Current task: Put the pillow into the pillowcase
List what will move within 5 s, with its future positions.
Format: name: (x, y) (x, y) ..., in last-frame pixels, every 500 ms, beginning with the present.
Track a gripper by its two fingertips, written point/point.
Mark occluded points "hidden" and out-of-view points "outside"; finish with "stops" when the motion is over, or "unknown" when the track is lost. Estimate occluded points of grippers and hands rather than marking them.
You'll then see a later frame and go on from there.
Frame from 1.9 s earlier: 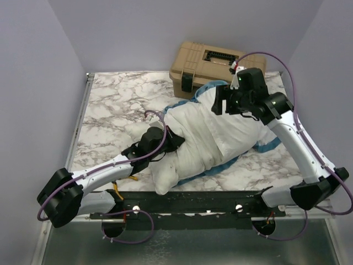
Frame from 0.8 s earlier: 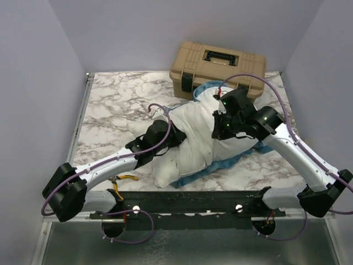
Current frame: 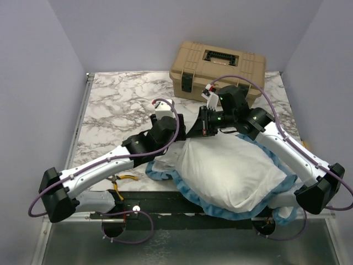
white pillow: (212, 157) (205, 152) (211, 146) (204, 142) (203, 137) (204, 131) (203, 130) (202, 132) (208, 141) (206, 144) (205, 146)
blue and white ruffled pillowcase: (227, 174) (221, 170) (229, 160) (231, 150) (232, 146) (233, 143) (231, 143) (228, 145) (233, 157) (231, 161) (231, 163)
robot's left gripper: (172, 127)/(186, 128) (166, 143)/(181, 140) (197, 137)/(197, 137) (199, 135)/(199, 135) (199, 131)/(199, 131) (205, 128)/(205, 128) (204, 129)/(204, 129) (201, 126)/(201, 126) (197, 132)/(197, 132) (184, 141)/(184, 141) (184, 143)/(184, 143)
robot's right gripper: (188, 134)/(188, 134) (194, 135)/(194, 135) (179, 119)/(179, 119) (174, 112)/(174, 112) (200, 114)/(215, 113) (210, 154)/(223, 151) (213, 143)/(213, 143) (195, 133)/(195, 133) (188, 130)/(199, 128) (217, 112)/(235, 113) (222, 129)/(222, 129)

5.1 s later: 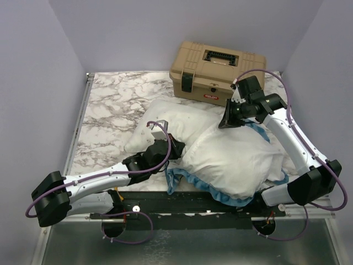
white pillow: (205, 146) (205, 146) (205, 146) (207, 145) (208, 144) (210, 144) (210, 141) (210, 134) (204, 139) (206, 141) (206, 143)
blue and white ruffled pillowcase: (231, 163) (231, 163) (231, 163) (231, 159) (232, 157) (234, 157) (236, 152) (239, 139) (237, 141) (236, 144) (241, 144)
robot's left gripper: (184, 144)/(184, 144) (186, 142)/(186, 142) (186, 142)/(186, 142) (187, 141)/(187, 141) (202, 133)/(202, 133) (199, 138)/(199, 138) (195, 140)/(195, 140) (207, 141)/(207, 141) (177, 97)/(194, 96) (197, 118)/(200, 118) (205, 115)/(205, 115)
robot's right gripper: (220, 126)/(220, 126) (214, 114)/(226, 118) (227, 133)/(230, 135) (220, 108)/(220, 108) (202, 101)/(211, 105) (222, 113)/(238, 116) (222, 108)/(222, 108) (203, 111)/(203, 111) (205, 118)/(205, 118) (204, 107)/(204, 107) (193, 107)/(193, 107)

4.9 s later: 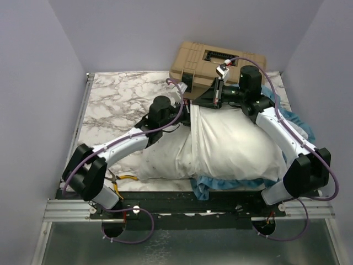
white pillow: (211, 145) (188, 138) (186, 145) (186, 145) (188, 141) (190, 138) (190, 137) (190, 135) (190, 137) (191, 138) (193, 140)
blue and white ruffled pillowcase: (245, 144) (223, 145) (225, 144) (225, 144) (224, 133) (223, 123) (224, 122) (226, 123) (226, 127) (226, 125) (226, 121)
robot's left gripper: (208, 116)/(208, 116) (193, 113)/(193, 113) (193, 133)/(193, 133) (191, 132)/(191, 132) (192, 123)/(192, 123) (204, 119)/(204, 119) (214, 118)/(214, 118) (199, 119)/(199, 119) (200, 122)/(200, 122) (200, 122)/(200, 122) (207, 121)/(207, 121)
robot's right gripper: (192, 102)/(192, 102) (194, 109)/(196, 110) (202, 89)/(217, 88) (199, 104)/(210, 102) (193, 97)/(193, 97) (185, 90)/(185, 90) (173, 92)/(173, 92) (195, 64)/(212, 64) (211, 95)/(230, 93) (207, 90)/(207, 90) (189, 100)/(189, 100)

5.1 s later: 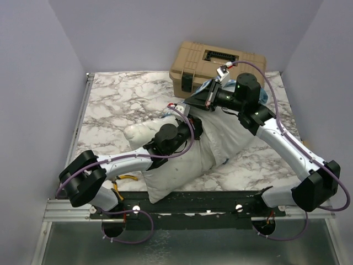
white pillow: (193, 141) (192, 139) (190, 137) (190, 137) (192, 135) (194, 132) (194, 132) (200, 132) (215, 135) (225, 138) (229, 136)
blue and white ruffled pillowcase: (226, 120) (223, 112) (220, 116) (220, 117) (225, 118) (230, 119) (227, 120) (232, 125) (242, 137) (249, 146) (248, 148)
robot's left gripper: (208, 121)/(208, 121) (201, 120)/(201, 120) (185, 113)/(185, 113) (188, 113)/(188, 113) (197, 107)/(197, 107) (176, 100)/(194, 102) (132, 140)/(152, 138) (157, 144)/(157, 144) (176, 121)/(176, 121) (184, 111)/(184, 111) (170, 108)/(181, 98)
robot's right gripper: (185, 101)/(185, 101) (177, 99)/(181, 101) (198, 122)/(215, 120) (209, 145)/(209, 145) (182, 141)/(182, 141) (196, 140)/(215, 136) (195, 149)/(212, 144) (193, 141)/(193, 141) (182, 125)/(199, 120) (174, 141)/(190, 129) (186, 124)/(186, 124)

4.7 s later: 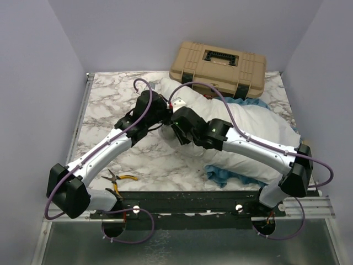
white pillow: (227, 137) (230, 135) (231, 131) (232, 129) (231, 130) (230, 132) (229, 134) (229, 135) (229, 133) (185, 90) (139, 74)
blue and white ruffled pillowcase: (249, 145) (247, 150) (245, 151) (244, 150) (243, 150) (240, 151) (239, 152) (240, 152) (239, 151) (161, 106) (103, 72)
robot's left gripper: (185, 111)/(185, 111) (149, 93)/(164, 83) (160, 161)/(170, 151) (199, 165)/(208, 155) (205, 158)/(205, 158) (192, 129)/(192, 129) (157, 142)/(171, 132) (176, 153)/(188, 144) (188, 139)/(188, 139) (172, 33)/(172, 33) (197, 60)/(197, 60)
robot's right gripper: (180, 134)/(185, 131) (196, 114)/(196, 114) (218, 94)/(218, 94) (220, 92)/(220, 92) (221, 91)/(221, 91) (221, 93)/(221, 93) (209, 103)/(209, 103) (208, 102)/(208, 102) (210, 100)/(210, 100) (202, 55)/(202, 55) (192, 111)/(195, 111)

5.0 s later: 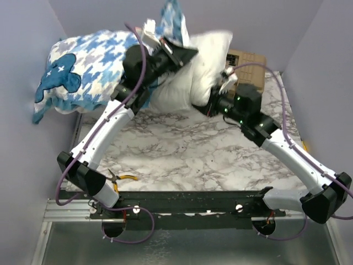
white pillow: (138, 73) (151, 99) (163, 121) (163, 121) (161, 121) (162, 139) (166, 153) (172, 132) (166, 119) (163, 114) (163, 110)
blue and white ruffled pillowcase: (102, 71) (120, 90) (135, 108) (134, 108) (134, 108) (143, 134) (153, 156) (160, 137) (157, 122) (154, 116) (152, 113)
robot's left gripper: (197, 49)/(197, 49) (172, 120)/(172, 120) (169, 97)/(188, 96) (179, 115)/(185, 116) (182, 111)/(182, 111) (202, 123)/(202, 123) (222, 115)/(222, 115) (235, 78)/(235, 78) (248, 56)/(248, 56) (225, 61)/(225, 61) (249, 50)/(249, 50)
robot's right gripper: (191, 103)/(193, 102) (205, 135)/(221, 134) (209, 139)/(220, 149) (207, 126)/(216, 136) (212, 122)/(219, 133) (191, 119)/(191, 119) (189, 104)/(189, 104) (200, 84)/(200, 85) (203, 62)/(203, 62) (191, 87)/(191, 87) (190, 75)/(190, 75)

